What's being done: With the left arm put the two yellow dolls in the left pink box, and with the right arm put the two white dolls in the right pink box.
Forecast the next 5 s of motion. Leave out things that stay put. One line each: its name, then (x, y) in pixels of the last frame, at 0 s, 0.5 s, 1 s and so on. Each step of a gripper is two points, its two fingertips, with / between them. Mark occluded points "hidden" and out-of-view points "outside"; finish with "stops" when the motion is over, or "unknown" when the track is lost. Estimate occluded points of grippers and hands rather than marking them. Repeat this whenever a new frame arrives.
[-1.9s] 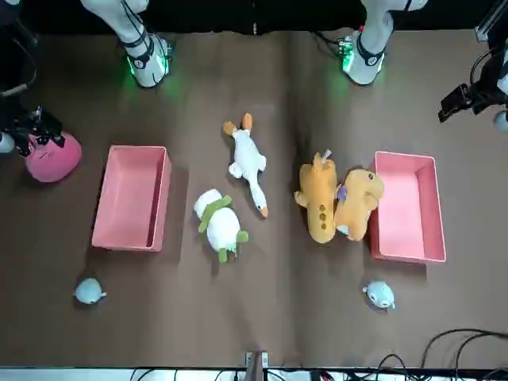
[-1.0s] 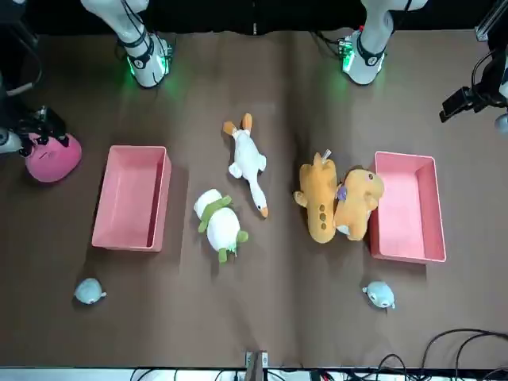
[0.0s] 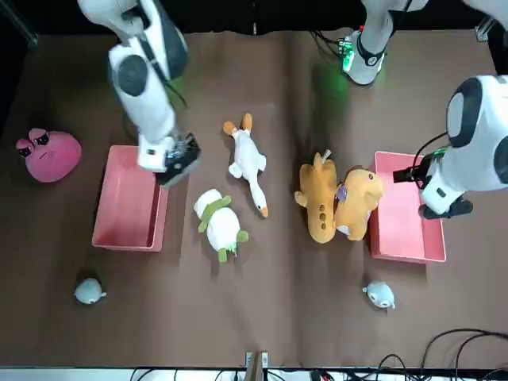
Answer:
white plush with green scarf and limbs: (220, 224) (220, 224) (220, 224) (220, 224) (215, 223) (170, 208) (143, 196) (139, 191) (144, 192) stops
yellow plush with white belly: (358, 203) (358, 203) (358, 203) (358, 204) (358, 204) (357, 204) (361, 200) (381, 194) (416, 189) (422, 192) (415, 199)
left gripper: (194, 163)/(170, 181) (223, 177)/(201, 194) (228, 188)/(207, 204) (225, 198)/(207, 213) (217, 205)/(201, 219) (172, 185)/(156, 200) (145, 174)/(133, 188) (144, 172)/(134, 185) (155, 170)/(142, 184) (194, 156)/(176, 172) (229, 146)/(208, 162)
right gripper: (395, 174)/(401, 186) (363, 193)/(380, 203) (354, 198)/(374, 207) (350, 200)/(372, 208) (347, 201)/(369, 209) (349, 202)/(367, 209) (353, 199)/(369, 205) (375, 194)/(390, 200) (415, 191)/(427, 197) (421, 196)/(433, 202) (412, 204)/(427, 209)

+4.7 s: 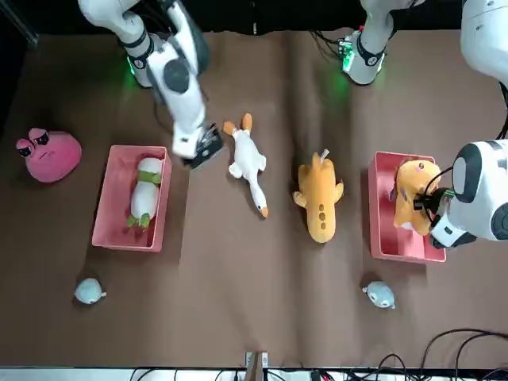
white goose plush: (248, 161) (248, 161) (248, 162) (242, 163) (208, 169) (151, 183) (124, 188) (123, 192) (124, 198) stops
yellow plush with white belly: (416, 196) (414, 201) (412, 206) (412, 210) stops
long yellow spotted plush: (319, 197) (319, 197) (319, 197) (319, 197) (319, 197) (319, 197) (319, 197) (319, 197) (320, 196) (323, 195) (333, 192)
left gripper: (222, 146)/(200, 164) (235, 146)/(216, 161) (248, 147)/(232, 158) (251, 147)/(236, 156) (215, 152)/(200, 161) (152, 164)/(140, 175) (122, 171)/(113, 184) (123, 179)/(116, 192) (118, 187)/(107, 200) (96, 189)/(77, 199) (77, 185)/(54, 193)
right gripper: (414, 202)/(426, 207) (411, 205)/(427, 211) (409, 209)/(427, 214) (397, 211)/(417, 217) (363, 210)/(382, 217) (333, 211)/(354, 217) (316, 210)/(338, 217) (309, 211)/(332, 215) (309, 211)/(330, 214) (314, 210)/(332, 213) (326, 207)/(341, 211)

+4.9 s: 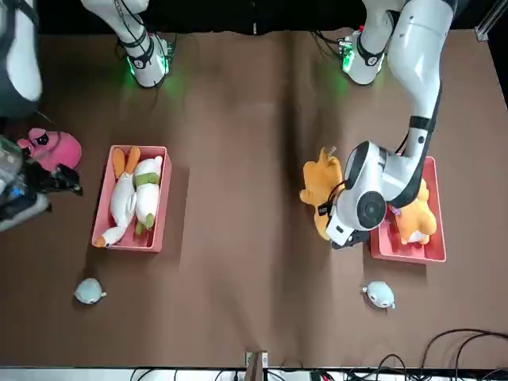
long yellow spotted plush: (325, 194) (355, 186) (386, 179) (404, 175) (401, 178) (397, 181) stops
left gripper: (80, 190)/(56, 198) (69, 170)/(49, 177) (57, 150)/(42, 156) (49, 137)/(38, 141) stops
right gripper: (318, 209)/(333, 213) (346, 204)/(361, 208) (374, 199)/(389, 203) (392, 197)/(408, 201) (389, 201)/(408, 205) (386, 205)/(408, 209) (390, 205)/(412, 210) (410, 192)/(423, 199) (414, 168)/(420, 176) (411, 152)/(416, 160) (412, 142)/(416, 152)

